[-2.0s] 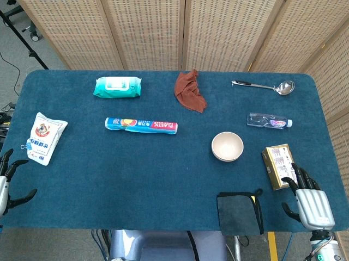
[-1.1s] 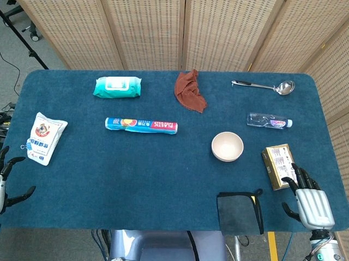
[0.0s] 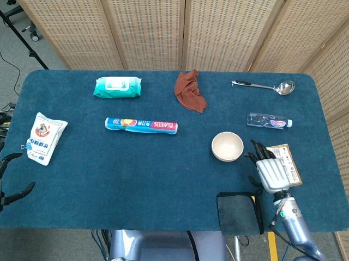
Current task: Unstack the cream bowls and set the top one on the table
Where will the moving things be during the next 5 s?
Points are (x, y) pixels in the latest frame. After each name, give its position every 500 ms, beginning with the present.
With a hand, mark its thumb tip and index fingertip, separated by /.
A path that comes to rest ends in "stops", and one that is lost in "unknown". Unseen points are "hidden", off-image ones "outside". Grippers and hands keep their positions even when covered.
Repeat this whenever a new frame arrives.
cream bowl: (227, 146) (227, 146) (227, 146) (227, 146) (227, 146) (227, 146) (227, 146) (228, 147) (231, 148) (232, 147) (237, 143)
right robot hand: (250, 177)/(245, 155) (239, 166)/(232, 146) (238, 166)/(232, 145) (239, 165)/(234, 146) (239, 163)/(235, 147) (240, 162)/(235, 150) (241, 162)/(237, 152) (241, 161)/(239, 154) (242, 161)/(240, 157) (243, 160)/(240, 157) (245, 158)/(243, 155)

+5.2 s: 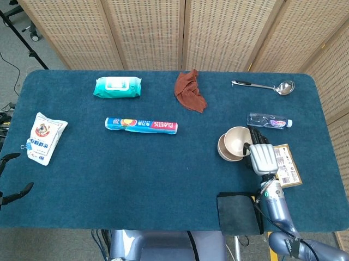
cream bowl: (239, 141) (243, 135) (240, 132) (239, 141) (235, 156) (239, 165) (232, 170) (224, 170) (220, 171) (218, 174) (216, 178)
left robot hand: (33, 183)/(20, 154) (33, 183)/(20, 154) (33, 183)/(20, 154) (29, 182)/(15, 153) (27, 182)/(13, 153) (29, 182)/(14, 153) (28, 183)/(13, 153) stops
right robot hand: (246, 157)/(244, 154) (248, 152)/(247, 148) (245, 149)/(245, 145) (243, 159)/(243, 155) (240, 174)/(241, 170) (243, 183)/(243, 179) (236, 187)/(236, 183) (229, 187)/(228, 183) (223, 188)/(223, 184) (220, 191)/(221, 186) (219, 195)/(219, 189)

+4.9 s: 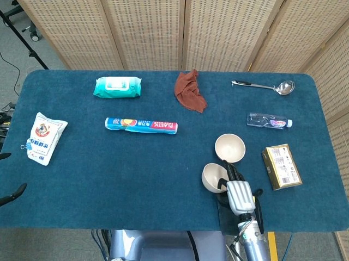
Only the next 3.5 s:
left robot hand: (26, 184)/(11, 154) (26, 184)/(11, 154) (26, 184)/(10, 154) (26, 184)/(10, 154) (26, 184)/(9, 154) (29, 184)/(14, 155) (34, 183)/(21, 155) (38, 182)/(23, 154)
right robot hand: (219, 194)/(219, 189) (220, 196)/(220, 188) (224, 193)/(224, 175) (234, 189)/(237, 168) (250, 186)/(250, 163) (275, 179)/(275, 157) (299, 179)/(303, 158) (316, 178)/(322, 159)

